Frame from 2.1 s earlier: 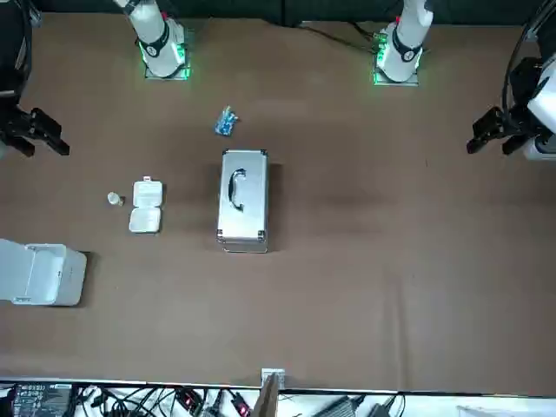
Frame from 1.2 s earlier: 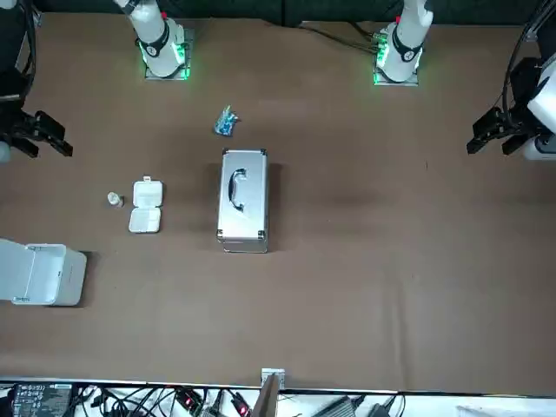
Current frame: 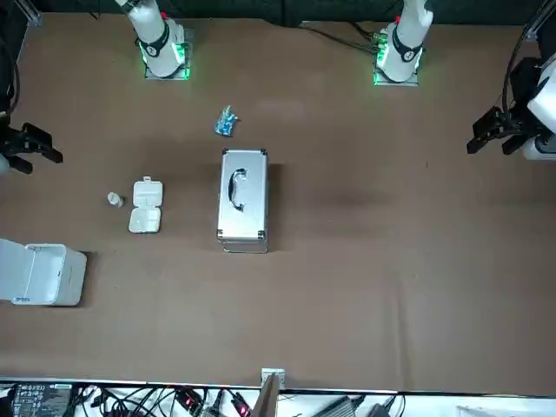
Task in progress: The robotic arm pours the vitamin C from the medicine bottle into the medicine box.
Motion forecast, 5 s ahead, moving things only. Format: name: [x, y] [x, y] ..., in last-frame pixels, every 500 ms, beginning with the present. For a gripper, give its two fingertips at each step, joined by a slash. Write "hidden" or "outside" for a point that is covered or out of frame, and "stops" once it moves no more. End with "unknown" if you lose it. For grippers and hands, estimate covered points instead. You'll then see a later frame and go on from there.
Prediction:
left gripper: [61, 161]/[30, 171] [64, 162]/[39, 179] [67, 163]/[47, 187] [73, 166]/[56, 195] [82, 171]/[69, 202] [91, 175]/[80, 206] [100, 176]/[89, 205] [108, 176]/[98, 205] [113, 182]/[102, 209] [118, 188]/[106, 213] [120, 189]/[109, 214]

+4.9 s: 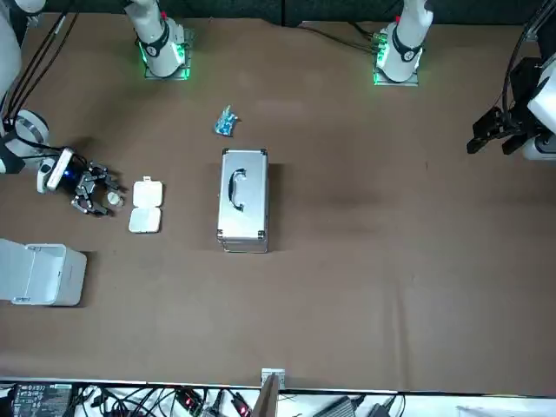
small white medicine bottle: [115, 199] [115, 199] [115, 199] [115, 199] [115, 199] [115, 199] [115, 200] [112, 202] [108, 206] [98, 209] [101, 206]
left gripper: [120, 189]/[109, 214] [122, 189]/[112, 213] [122, 190]/[113, 211] [122, 190]/[114, 210] [122, 192]/[114, 213] [122, 194]/[115, 212] [122, 196]/[117, 210] [118, 198]/[113, 212] [114, 201]/[108, 216] [103, 203]/[97, 218] [106, 199]/[99, 215]

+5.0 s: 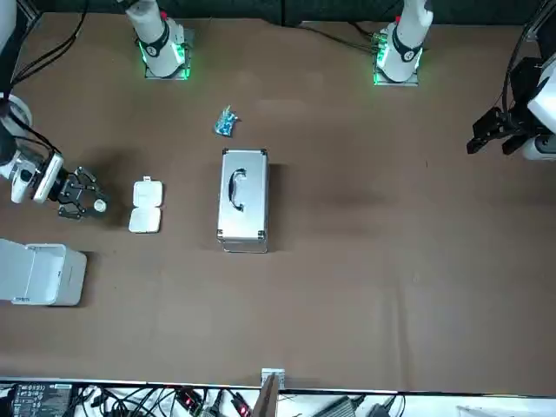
small white medicine bottle: [101, 206] [98, 208] [103, 212] [108, 215] hidden hidden hidden hidden hidden hidden hidden
left gripper: [106, 199]/[99, 215] [108, 203]/[100, 219] [111, 206]/[104, 222] [114, 208]/[109, 225] [123, 207]/[117, 224] [134, 204]/[126, 221] [146, 202]/[137, 218] [153, 202]/[144, 219] [151, 205]/[142, 222] [143, 208]/[134, 224] [123, 207]/[116, 223]

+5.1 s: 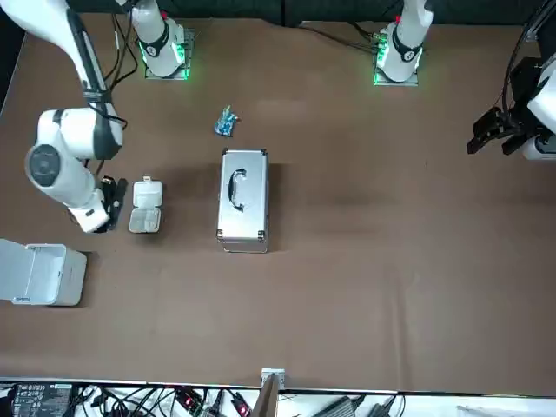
small white medicine bottle: hidden [98, 208] [99, 202] [99, 204] [102, 202] [113, 204] [114, 206] stops
left gripper: [119, 207]/[112, 222] [106, 202]/[101, 220] [108, 196]/[102, 214] [107, 199]/[100, 215] [109, 197]/[100, 213] [118, 199]/[110, 214] [120, 202]/[112, 216] [122, 204]/[114, 219] [122, 200]/[109, 224] [109, 196]/[96, 222] [95, 185]/[80, 213]

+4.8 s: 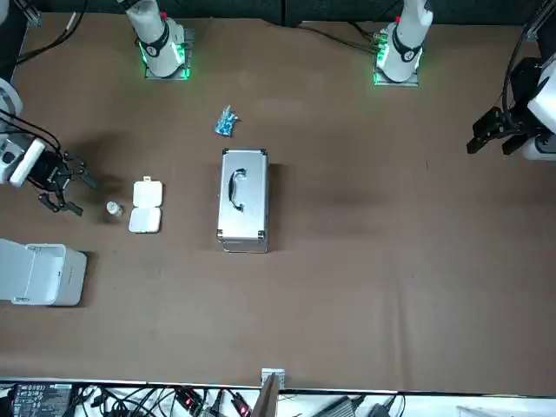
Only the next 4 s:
left gripper: [96, 186]/[82, 214] [93, 182]/[77, 211] [99, 175]/[81, 202] [105, 176]/[80, 194] [105, 166]/[77, 173] [89, 151]/[57, 151] [67, 135]/[31, 134] [61, 134]/[25, 133] [61, 136]/[27, 136]

